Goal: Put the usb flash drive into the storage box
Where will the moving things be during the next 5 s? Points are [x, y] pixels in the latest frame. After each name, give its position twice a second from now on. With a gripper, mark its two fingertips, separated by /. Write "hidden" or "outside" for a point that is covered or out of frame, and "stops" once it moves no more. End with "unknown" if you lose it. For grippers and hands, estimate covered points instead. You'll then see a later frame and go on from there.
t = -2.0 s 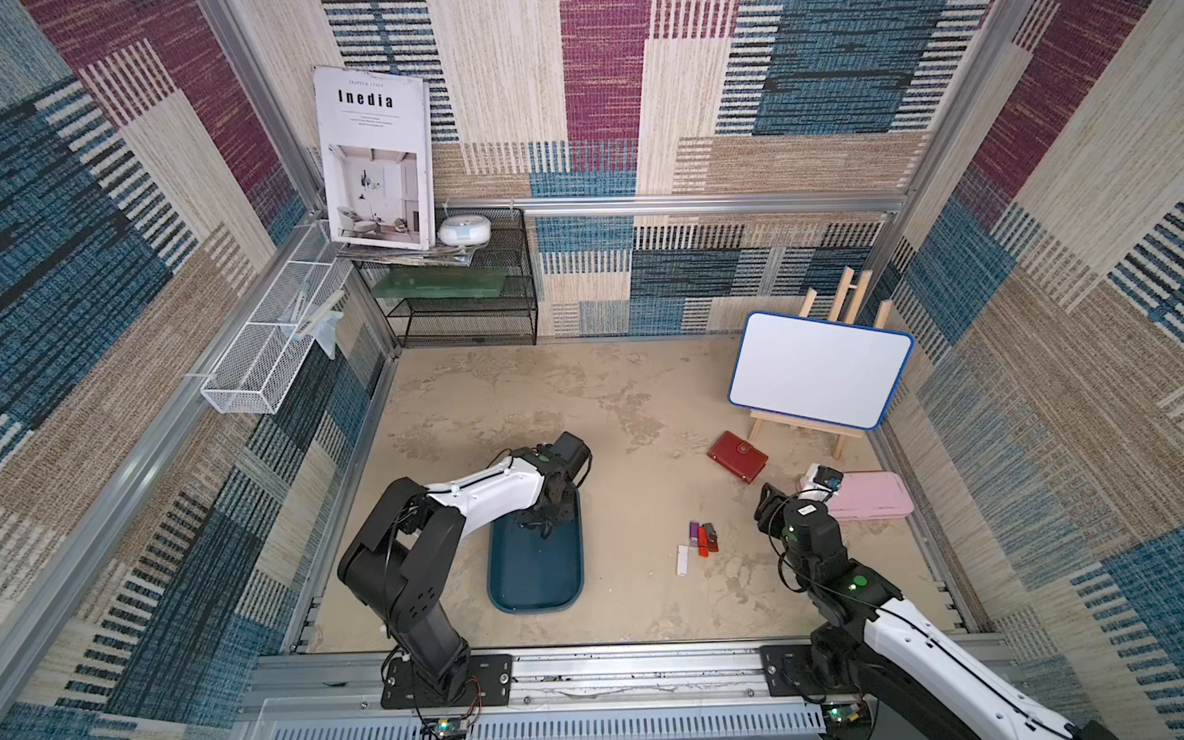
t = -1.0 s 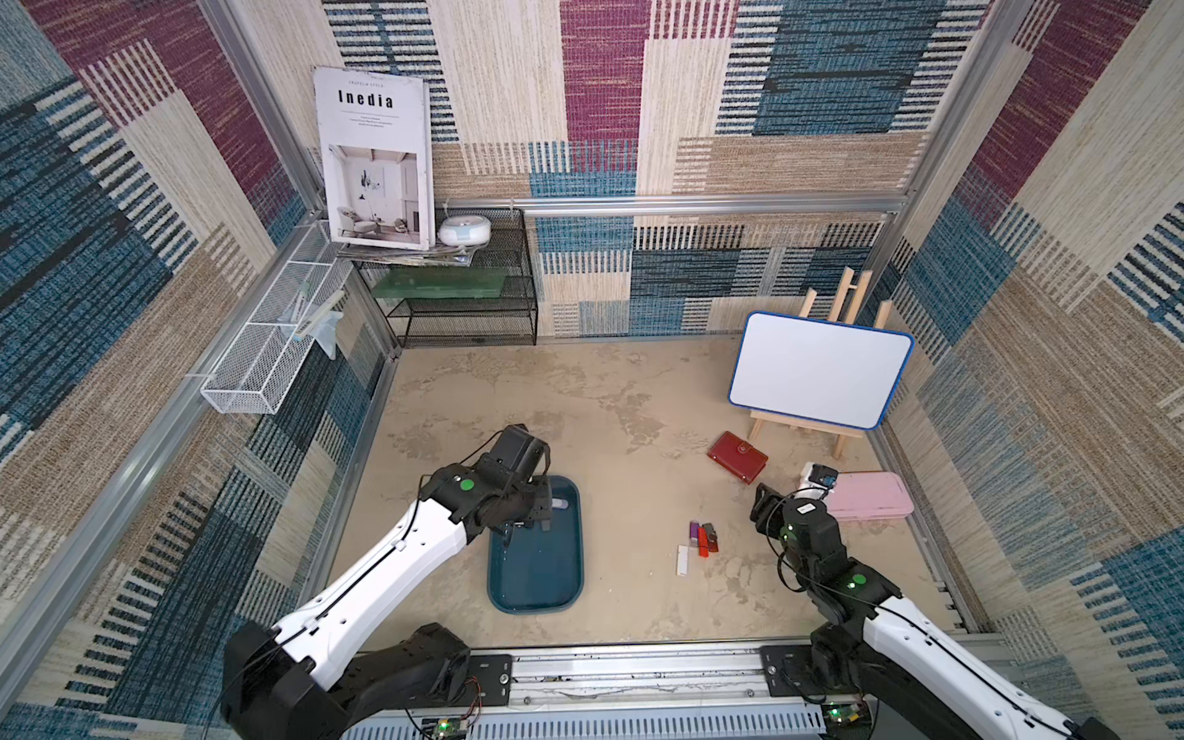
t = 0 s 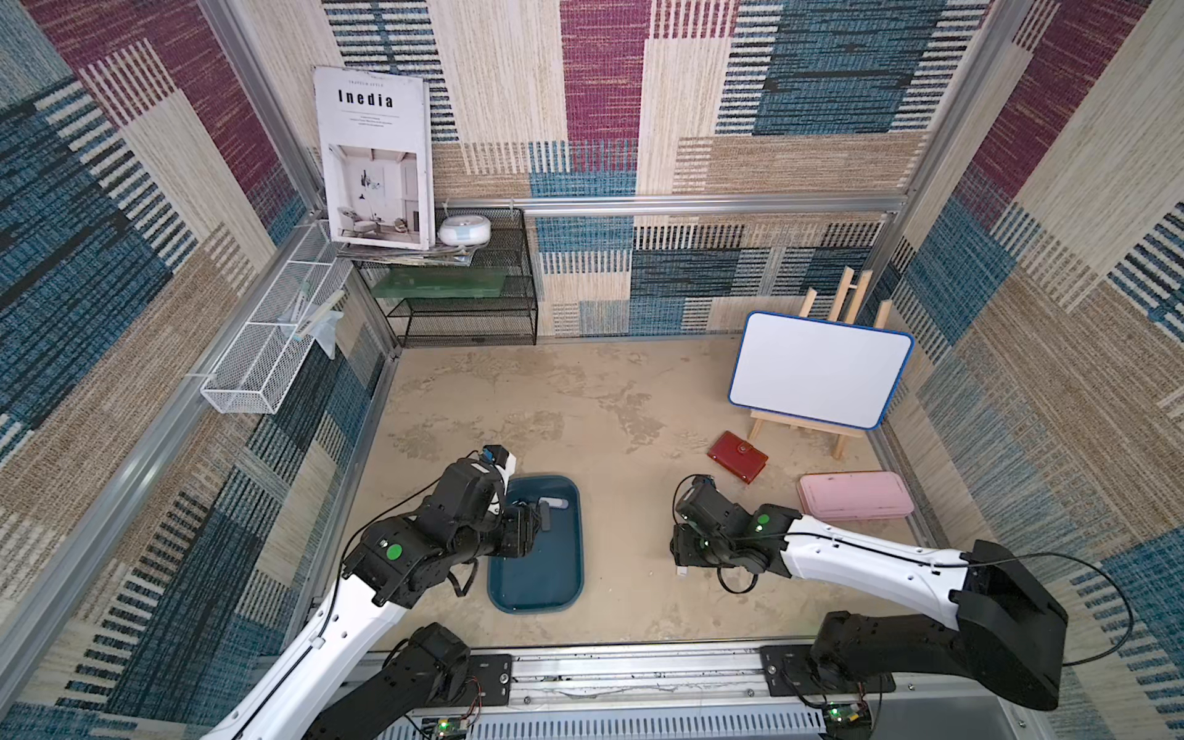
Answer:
white usb flash drive: [683, 559] hidden hidden hidden hidden [532, 541] [518, 555] [511, 557] [511, 557] [511, 557] hidden
robot's left gripper: [509, 520]/[540, 522] [508, 520]/[539, 522] [508, 520]/[539, 522] [505, 518]/[536, 520] [479, 511]/[512, 507] [463, 511]/[496, 505] [463, 510]/[496, 504] [464, 510]/[496, 504] [464, 511]/[498, 505] [493, 514]/[523, 511] [587, 537]/[614, 546]
robot's right gripper: [671, 547]/[699, 548] [668, 561]/[692, 560] [674, 558]/[684, 557] [652, 543]/[661, 542] [572, 519]/[581, 518] [523, 534]/[531, 534] [509, 548]/[520, 548] [504, 551]/[518, 550] [541, 514]/[556, 514] [681, 472]/[698, 473] [750, 484]/[772, 489]

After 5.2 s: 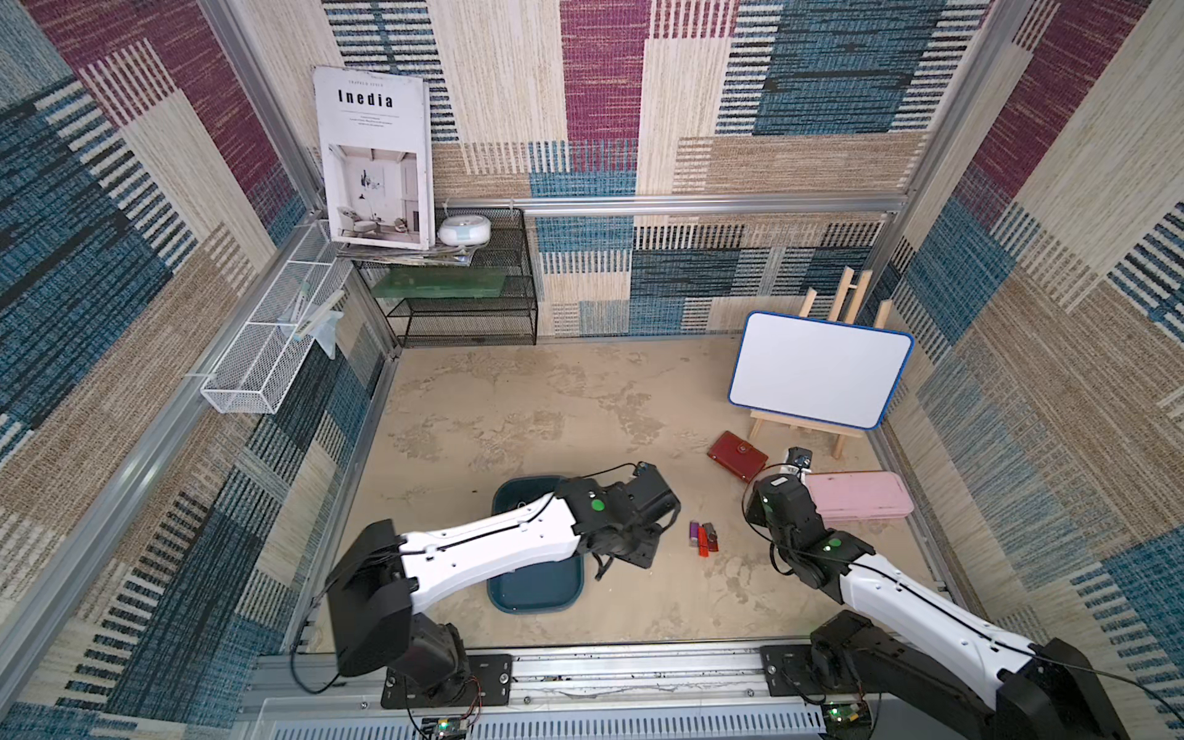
robot's left gripper: [626, 539]/[650, 547] [672, 534]/[692, 541] [674, 531]/[694, 538] [680, 531]/[700, 538] [680, 533]/[699, 540] [681, 535]/[692, 540] [683, 533]/[691, 537] [665, 520]/[673, 524] [554, 539]/[563, 540] [533, 555]/[542, 555] [529, 558]/[538, 558]

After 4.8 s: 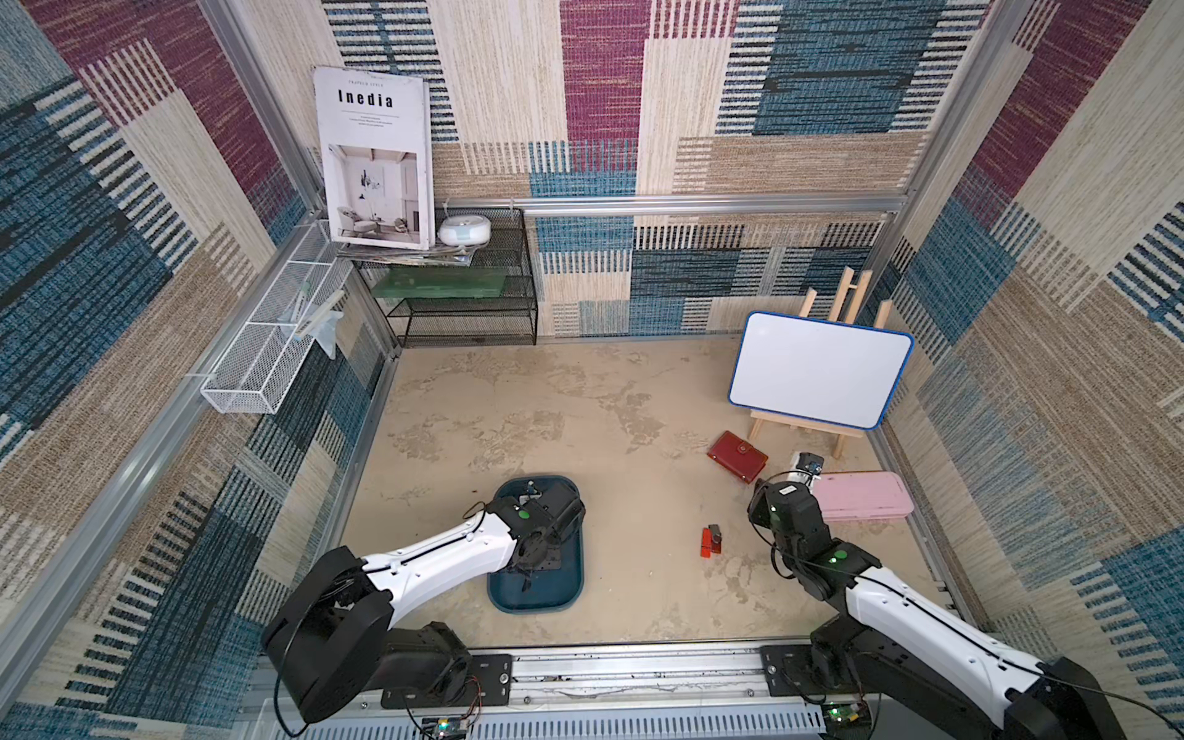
dark red swivel flash drive: [716, 538] [716, 538] [716, 538] [716, 538] [716, 538] hidden hidden hidden hidden hidden [607, 520]
robot's left gripper: [529, 557]/[538, 557] [527, 556]/[542, 556] [525, 529]/[545, 528] [525, 527]/[548, 529] [527, 532]/[550, 535] [527, 532]/[550, 536] [526, 533]/[550, 536] [526, 533]/[551, 536] [526, 533]/[551, 536] [516, 526]/[541, 528] [489, 519]/[517, 518]
robot's right gripper: [759, 482]/[784, 491] [758, 482]/[784, 491] [756, 482]/[782, 491] [712, 491]/[734, 494] [708, 531]/[730, 534] [710, 535]/[726, 537] [713, 535]/[727, 536] [717, 539]/[732, 540] [720, 536]/[729, 537] [669, 508]/[678, 508] [556, 521]/[565, 519]

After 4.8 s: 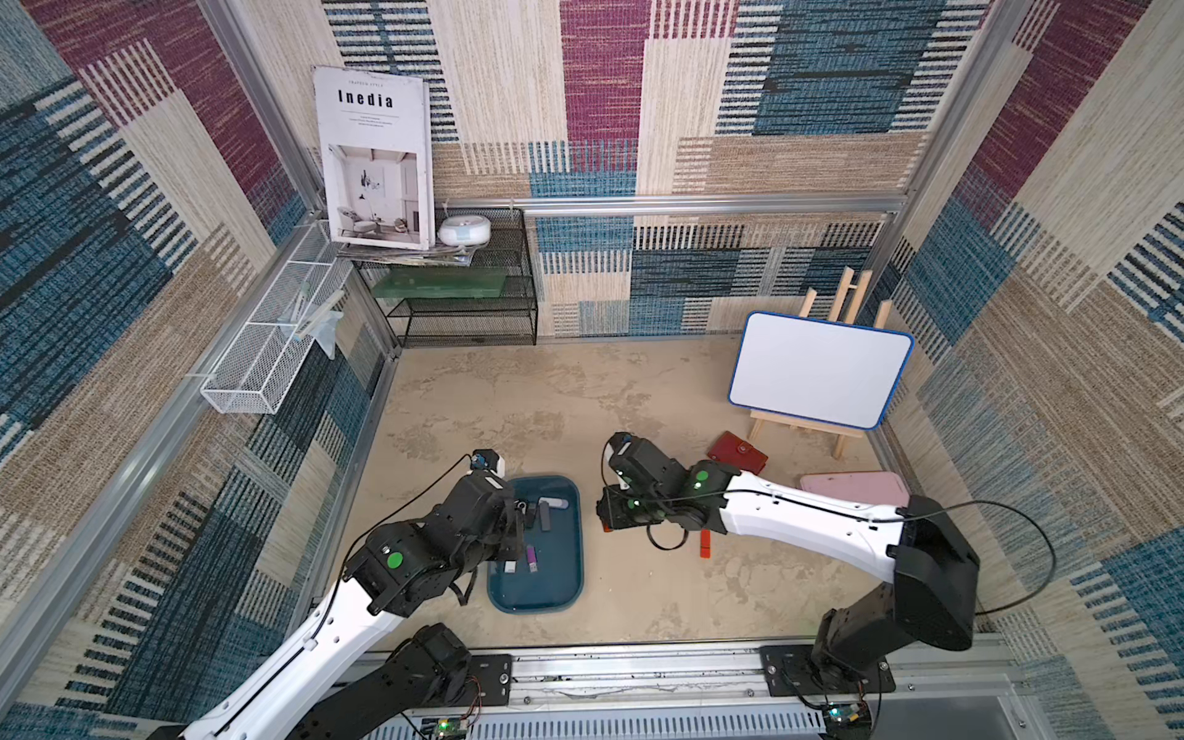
dark red swivel flash drive: [607, 520] hidden hidden [545, 559] [546, 561] [546, 561] [546, 561] hidden hidden hidden hidden
robot's left gripper: [498, 521]/[524, 521] [484, 520]/[512, 518] [482, 520]/[511, 519] [483, 521]/[513, 519] [483, 521]/[513, 519] [490, 524]/[520, 523] [539, 533]/[566, 537] [647, 541]/[671, 549] [695, 548]/[717, 556] stops
robot's right gripper: [598, 511]/[607, 510] [542, 537]/[551, 534] [540, 551]/[550, 549] [536, 553]/[551, 550] [537, 535]/[552, 533] [643, 485]/[658, 486] [732, 486]/[749, 489] [762, 486]/[781, 493] stops

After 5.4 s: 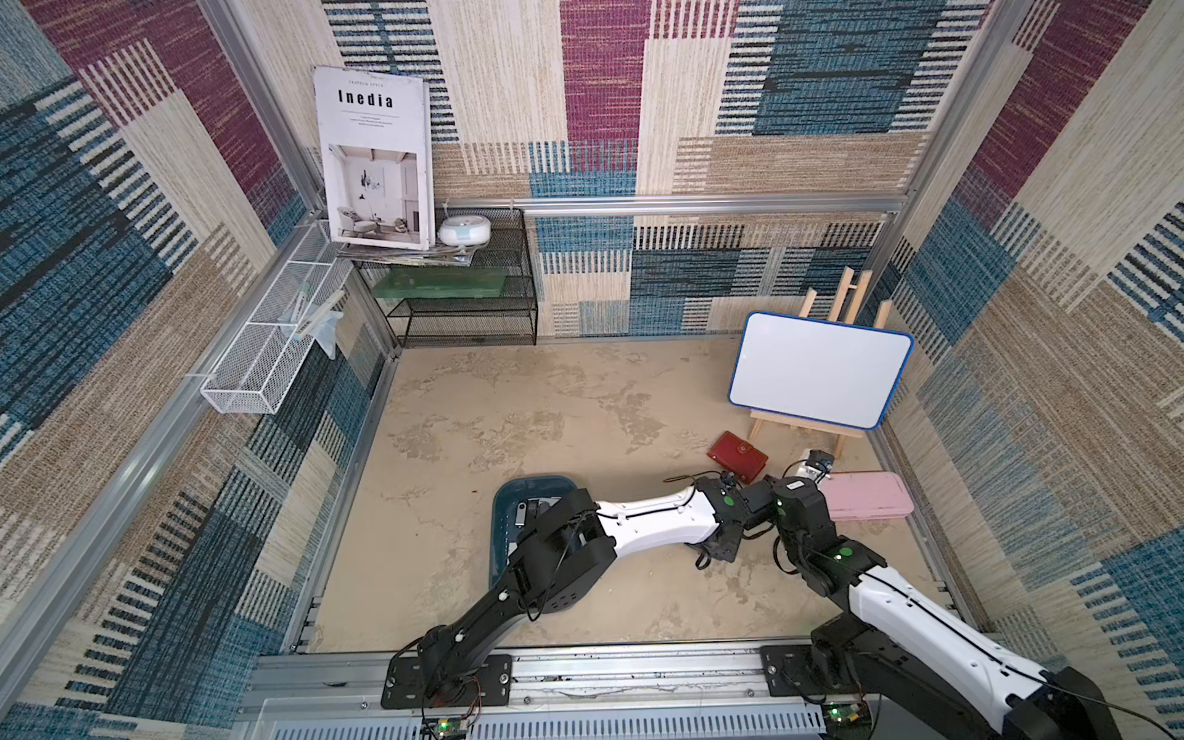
robot's left gripper: [701, 541]/[713, 547] [703, 540]/[711, 544] [664, 527]/[673, 530] [548, 540]/[557, 540] [560, 556]/[569, 555] [559, 557]/[574, 555] [546, 515]/[569, 513] [425, 497]/[463, 483] [433, 477]/[466, 467] [457, 453]/[486, 452] [455, 444]/[499, 444]
robot's right gripper: [765, 478]/[786, 488] [765, 481]/[786, 490] [764, 483]/[786, 492] [763, 484]/[785, 493] [762, 485]/[785, 495] [761, 486]/[784, 496] [759, 486]/[785, 496] [748, 440]/[793, 446] [776, 450]/[825, 458] [778, 443]/[825, 448] [777, 431]/[819, 432]

